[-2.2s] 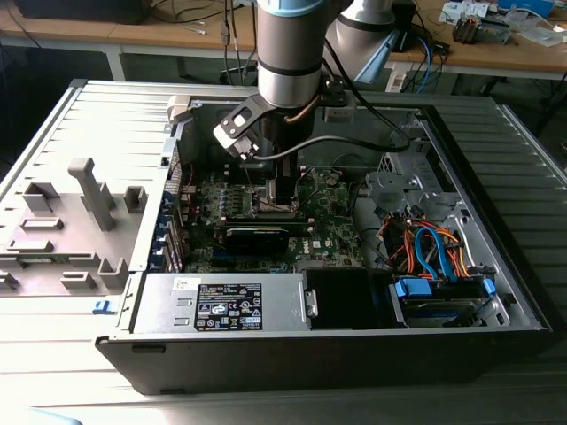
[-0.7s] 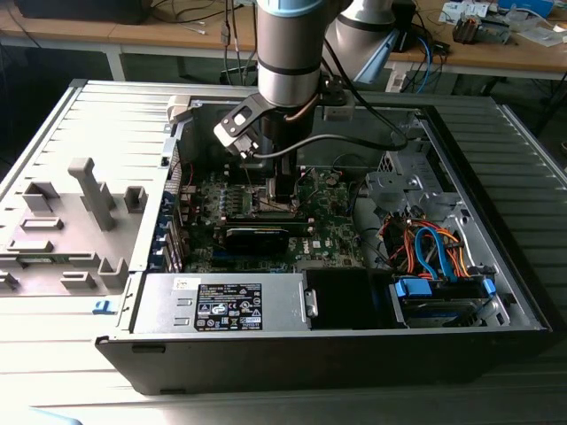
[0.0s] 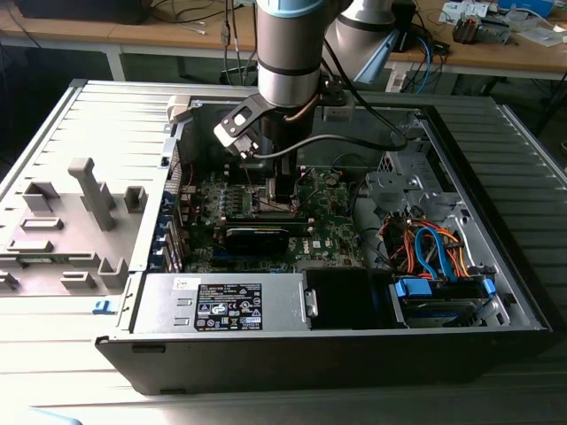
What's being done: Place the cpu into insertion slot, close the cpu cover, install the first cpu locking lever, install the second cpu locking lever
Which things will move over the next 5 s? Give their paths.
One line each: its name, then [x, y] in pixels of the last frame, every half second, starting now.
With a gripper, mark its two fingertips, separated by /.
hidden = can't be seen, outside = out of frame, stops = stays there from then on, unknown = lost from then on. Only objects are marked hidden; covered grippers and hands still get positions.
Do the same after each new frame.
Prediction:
gripper: [282, 201]/[282, 181] [282, 201]/[282, 181] [282, 201]/[282, 182] [282, 203]/[281, 184] [282, 205]/[281, 186] [281, 201]/[281, 183] [279, 203]/[279, 185] [277, 207]/[276, 189] stops

